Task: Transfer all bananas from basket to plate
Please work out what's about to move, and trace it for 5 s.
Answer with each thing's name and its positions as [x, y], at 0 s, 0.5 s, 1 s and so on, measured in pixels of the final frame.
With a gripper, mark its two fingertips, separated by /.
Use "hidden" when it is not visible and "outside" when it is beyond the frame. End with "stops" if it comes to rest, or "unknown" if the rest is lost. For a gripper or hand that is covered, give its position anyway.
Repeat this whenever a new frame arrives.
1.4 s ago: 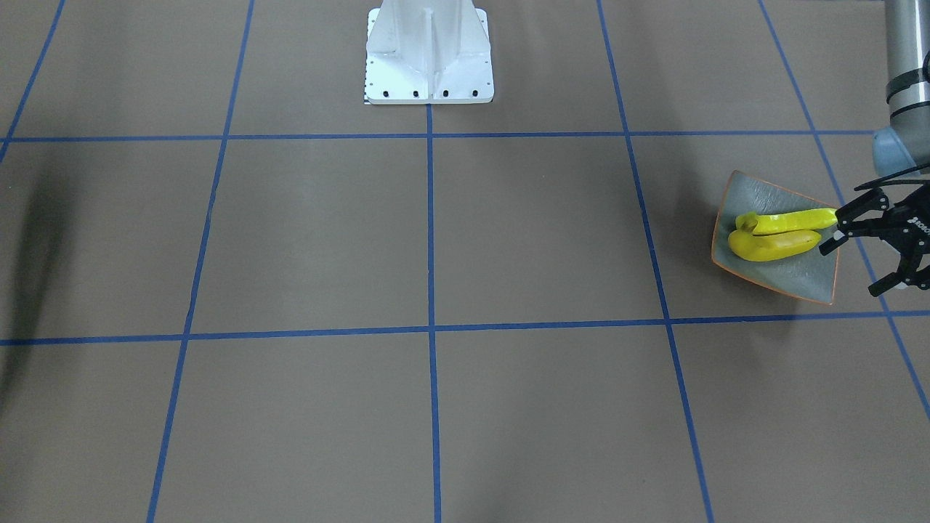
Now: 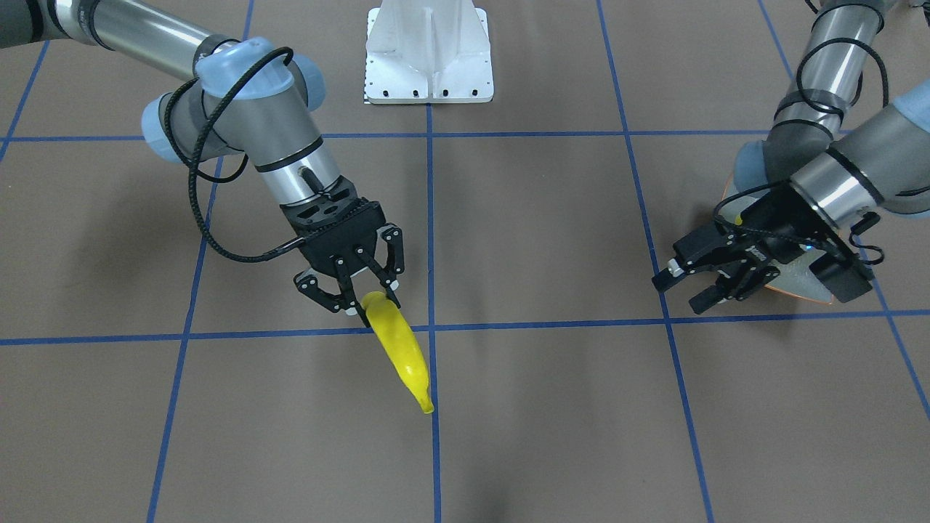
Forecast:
yellow banana: [398, 349] [442, 323] [486, 296] [530, 270] [528, 264] [526, 258] [523, 251] [629, 253] [737, 256] [818, 256] [824, 251]
robot's left gripper: [698, 308]/[663, 287] [590, 287]/[559, 271] [538, 264]/[511, 242] [514, 261]/[488, 238] [504, 259]/[487, 243] [505, 259]/[492, 248] [518, 265]/[506, 255] [585, 275]/[575, 266] [729, 272]/[719, 262] [833, 273]/[821, 265] [851, 265]/[835, 259]
robot's right gripper: [392, 311]/[368, 326] [469, 274]/[444, 290] [506, 244]/[483, 261] [522, 227]/[499, 245] [526, 221]/[503, 240] [518, 219]/[471, 256] [451, 249]/[392, 290] [313, 297]/[247, 335] [152, 336]/[75, 371] [32, 344]/outside [18, 341]/outside

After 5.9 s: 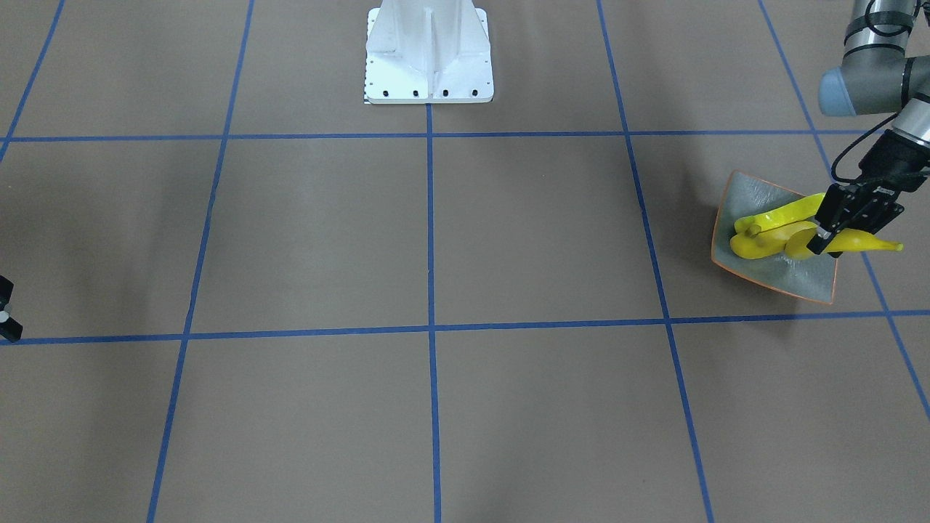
yellow banana: [834, 243] [811, 249] [788, 255] stops
robot's left gripper: [830, 254]/[814, 251] [838, 252]/[803, 245] [837, 251]/[800, 242] [830, 253]/[792, 241] [827, 258]/[789, 246] stops
robot's right gripper: [17, 337]/outside [16, 338]/outside [7, 337]/outside outside outside outside outside outside outside outside outside

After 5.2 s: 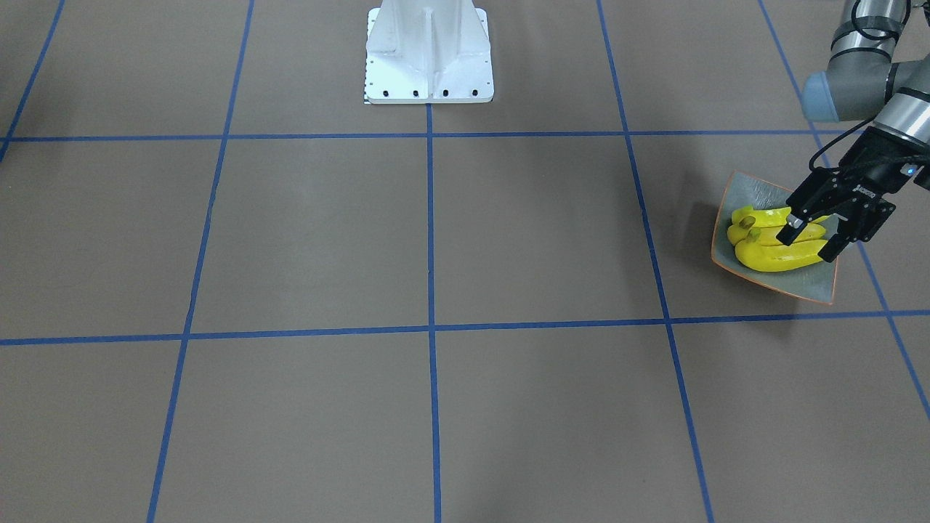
curved yellow banana: hidden hidden hidden hidden hidden hidden [109, 359] [295, 327] [469, 297] [502, 281] [529, 265]
robot's left gripper: [823, 259]/[783, 243] [822, 259]/[783, 243] [822, 259]/[783, 243] [823, 259]/[783, 244] [821, 261]/[781, 246] [813, 265]/[774, 249] [800, 277]/[761, 260] [757, 283]/[722, 266] [669, 275]/[643, 258] [631, 263]/[607, 246] [628, 256]/[604, 236]
robot's right gripper: outside outside outside outside outside outside [137, 362]/[104, 373] [340, 331]/[312, 339] [485, 289]/[456, 297] [539, 259]/[509, 269] [543, 252]/[512, 262]

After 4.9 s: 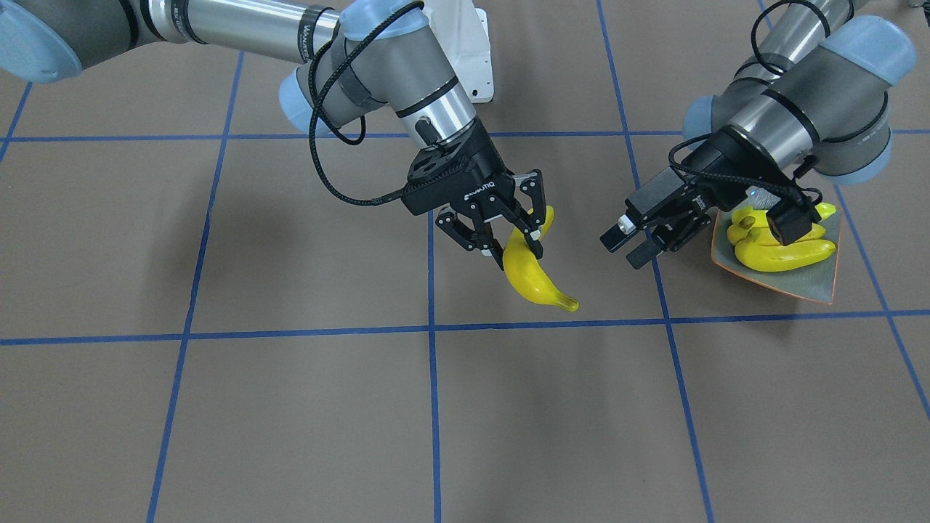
curved yellow banana: [529, 267] [529, 255] [530, 242] [534, 228] [537, 214] [540, 204] [542, 202] [545, 199] [556, 205] [594, 212] [660, 201]
robot's left gripper: [629, 258]/[605, 238] [612, 232]/[588, 203] [569, 202]/[544, 164] [560, 195]/[534, 154] [558, 191]/[535, 152] [553, 183]/[535, 150] [550, 179]/[533, 146] [546, 175]/[534, 152] [547, 178]/[537, 159] [571, 183]/[561, 167] [662, 188]/[651, 171]
robot's right gripper: [541, 256]/[510, 267] [543, 240]/[513, 253] [543, 237]/[514, 251] [548, 226]/[519, 240] [548, 203]/[520, 218] [550, 194]/[522, 210] [551, 191]/[524, 207] [554, 188]/[527, 204] [558, 175]/[510, 206] [503, 194]/[447, 226] [396, 259]/[334, 277]

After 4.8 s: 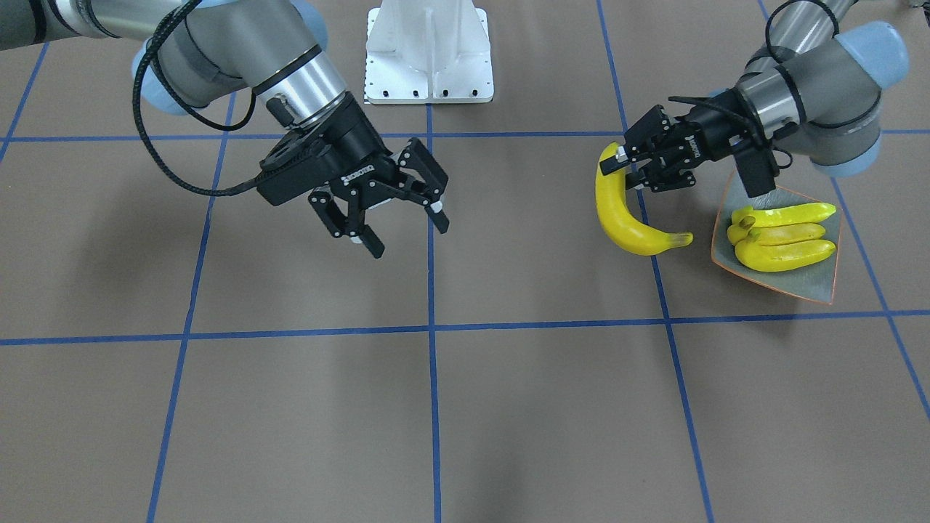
curved yellow banana: [626, 214] [704, 185] [779, 159] [827, 171] [874, 183] [909, 195] [920, 207] [878, 197] [815, 177] [791, 179] [779, 186]
robot's left gripper: [611, 188]/[600, 171] [720, 176]/[708, 157] [764, 152]/[754, 132] [785, 145]/[774, 126] [834, 162]/[819, 144] [929, 196]/[907, 184] outside [869, 186]/[852, 170] [818, 179]/[806, 162] [803, 185]/[792, 168] [800, 192]/[785, 166]
robot's right gripper: [444, 232]/[384, 255] [321, 283]/[258, 300] [191, 307]/[122, 325] [154, 308]/[84, 327] stops

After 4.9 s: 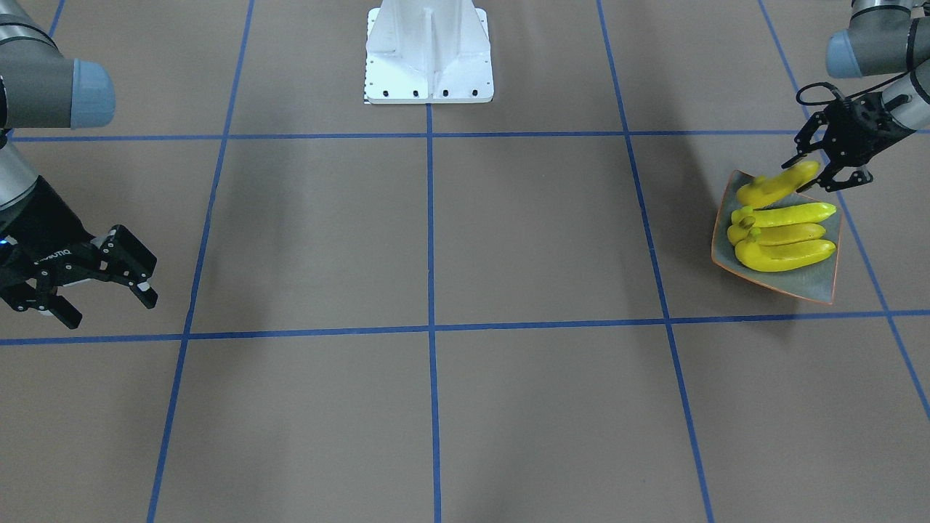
robot's left gripper: [798, 189]/[786, 169] [802, 201]/[780, 166] [821, 219]/[782, 182] [918, 230]/[865, 205] outside/[919, 217] outside outside outside outside outside outside
robot's right gripper: [152, 305]/[82, 323] [151, 306]/[81, 324] [147, 305]/[78, 323] [123, 300]/[53, 318] [30, 304]/outside outside outside outside outside outside outside

